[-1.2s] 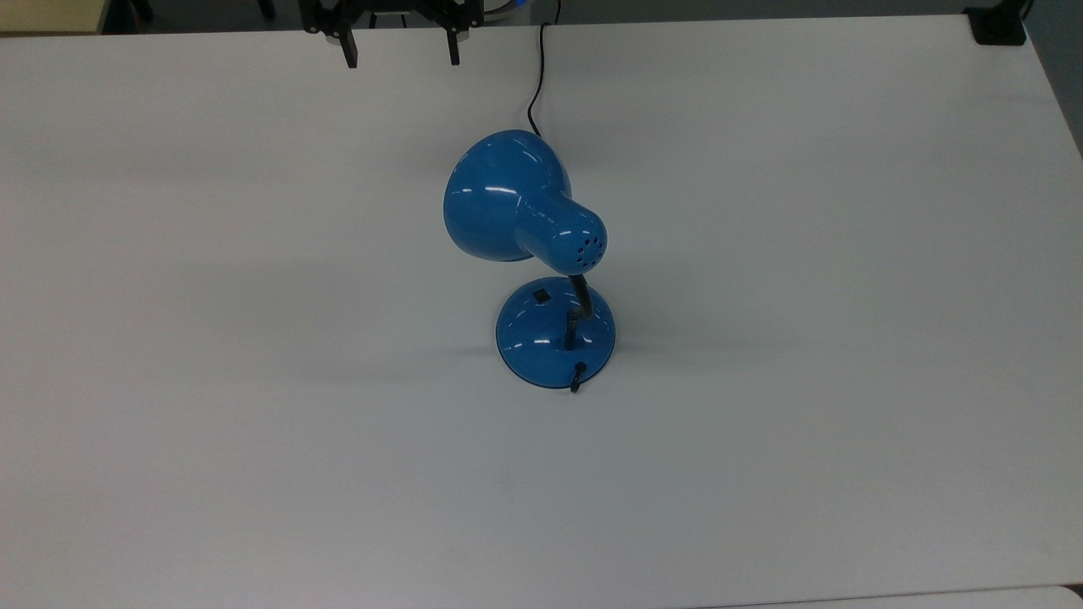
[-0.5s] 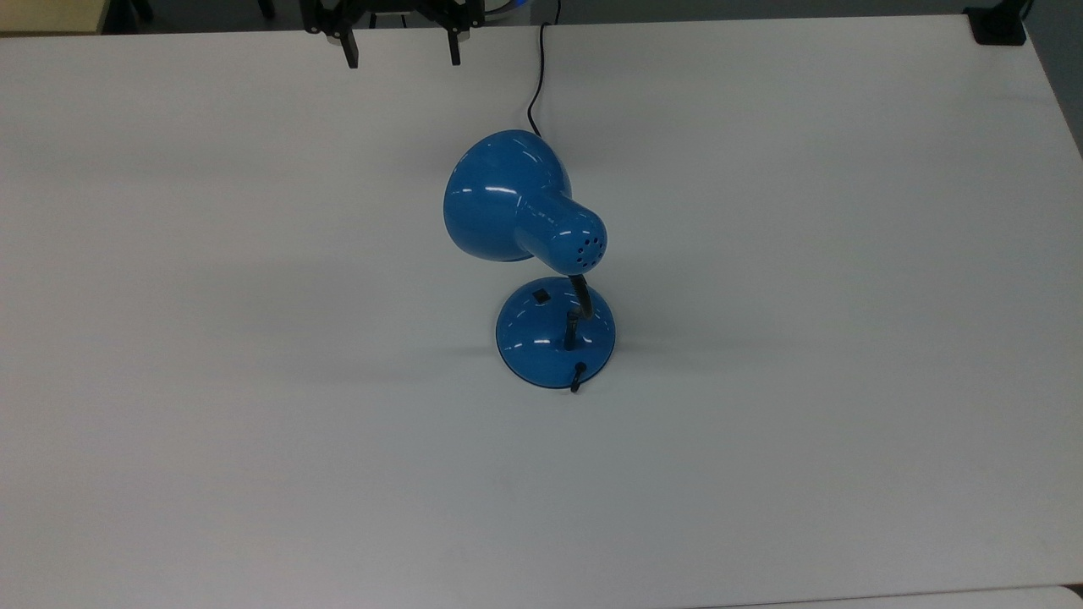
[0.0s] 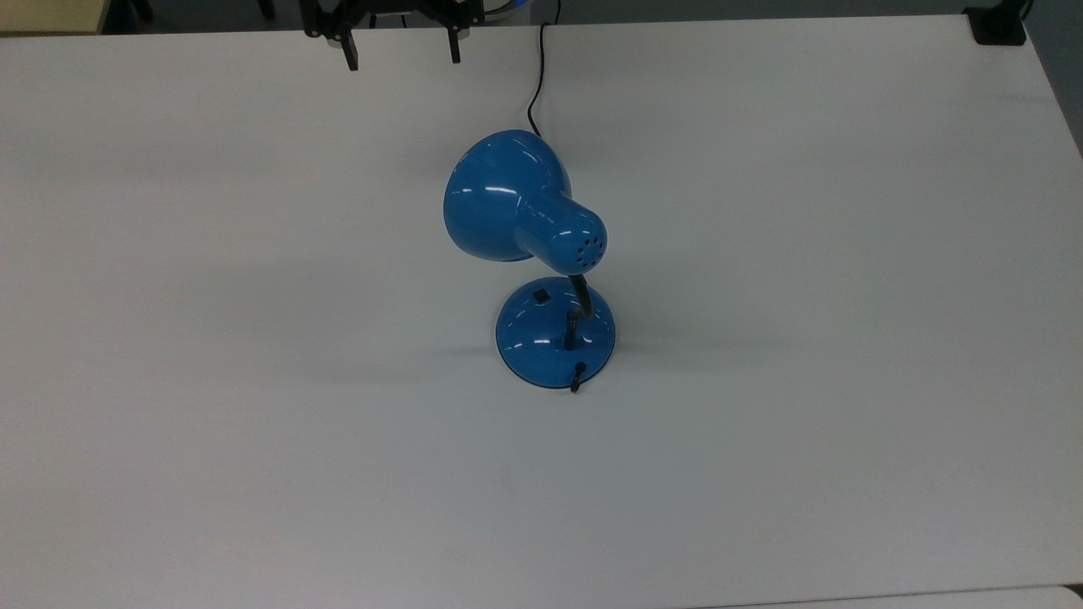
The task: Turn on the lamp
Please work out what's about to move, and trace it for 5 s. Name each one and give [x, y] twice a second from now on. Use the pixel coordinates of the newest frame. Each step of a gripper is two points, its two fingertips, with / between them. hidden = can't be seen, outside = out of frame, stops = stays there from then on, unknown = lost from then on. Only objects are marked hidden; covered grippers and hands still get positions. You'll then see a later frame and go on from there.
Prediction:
robot gripper: [354, 69]/[455, 61] [378, 98]/[457, 75] [463, 172]/[473, 167] [509, 238]/[515, 236] [543, 289]/[550, 287] [541, 295]/[548, 293] [541, 298]/[548, 296] [541, 288]/[553, 285] [514, 228]/[552, 217] [416, 114]/[497, 99] [317, 40]/[419, 33]

